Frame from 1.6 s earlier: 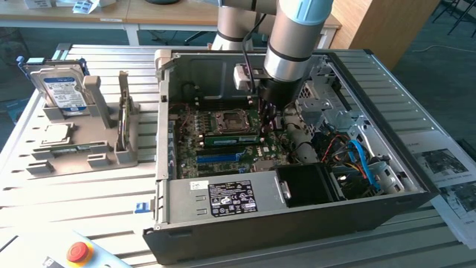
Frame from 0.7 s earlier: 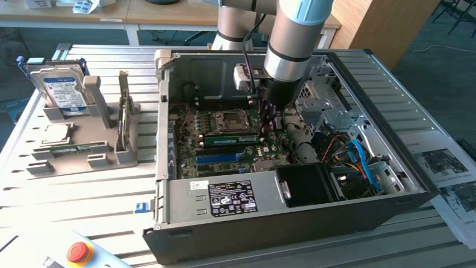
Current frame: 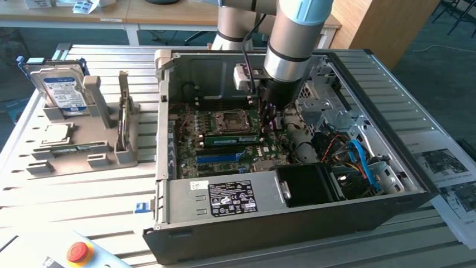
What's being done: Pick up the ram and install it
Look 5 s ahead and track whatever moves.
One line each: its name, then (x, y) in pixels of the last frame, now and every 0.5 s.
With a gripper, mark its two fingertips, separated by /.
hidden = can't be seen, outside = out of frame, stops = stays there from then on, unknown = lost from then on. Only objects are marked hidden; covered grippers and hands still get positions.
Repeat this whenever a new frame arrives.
gripper: (263, 136)/(263, 136) (263, 135)/(263, 135) (264, 133)/(264, 133) (264, 132)/(264, 132) (262, 132)/(262, 132) (254, 132)/(254, 132) (246, 133)/(246, 133) (239, 133)/(239, 133) (232, 134)/(232, 134) (227, 134)/(227, 134) (227, 134)/(227, 134)

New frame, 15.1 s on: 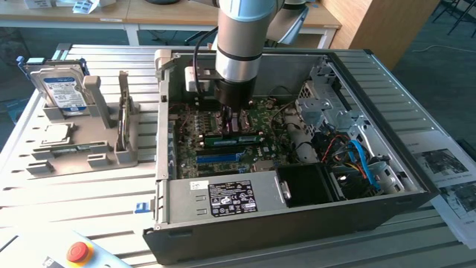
gripper: (226, 139)/(226, 139) (226, 139)/(226, 139) (226, 139)/(226, 139) (226, 139)/(226, 139) (226, 138)/(226, 139) (226, 137)/(226, 137) (227, 135)/(227, 135) (227, 132)/(227, 132) (228, 128)/(228, 129) (228, 124)/(228, 124) (229, 121)/(229, 121)

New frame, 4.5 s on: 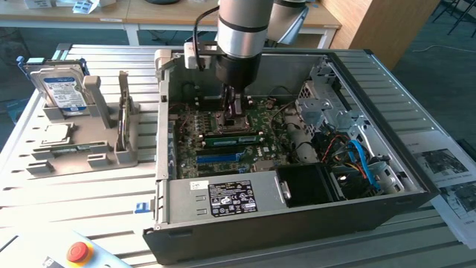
gripper: (228, 124)/(228, 124) (229, 121)/(229, 121) (229, 117)/(229, 117) (230, 114)/(230, 114) (230, 111)/(230, 112) stops

